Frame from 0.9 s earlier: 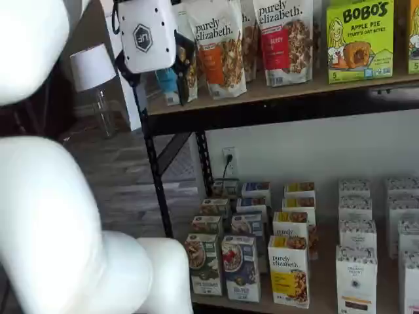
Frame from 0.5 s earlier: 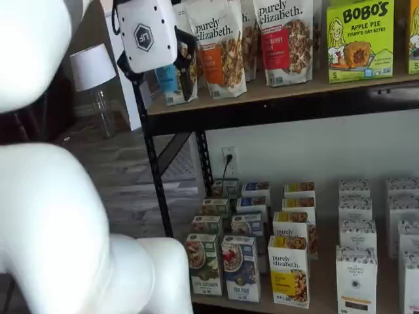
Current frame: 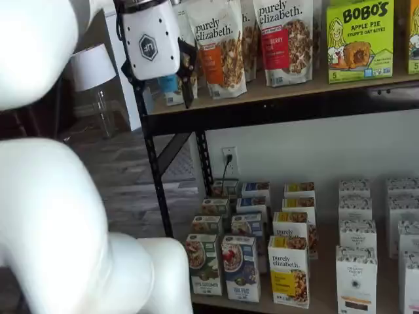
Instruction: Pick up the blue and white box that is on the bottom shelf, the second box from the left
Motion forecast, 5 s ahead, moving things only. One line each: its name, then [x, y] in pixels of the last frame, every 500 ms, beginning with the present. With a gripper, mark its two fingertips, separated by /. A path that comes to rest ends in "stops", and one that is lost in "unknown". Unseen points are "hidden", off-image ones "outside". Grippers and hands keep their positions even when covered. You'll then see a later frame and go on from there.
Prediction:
gripper: [150, 107]/[187, 102] [160, 127]/[194, 125] [172, 152]/[204, 151] [180, 169]/[211, 168] [183, 189]/[212, 188] [186, 203]/[213, 204] [191, 216]/[218, 217] [195, 226]/[221, 227] [198, 234]/[223, 234] [201, 236]/[226, 237] [206, 240]/[231, 241]

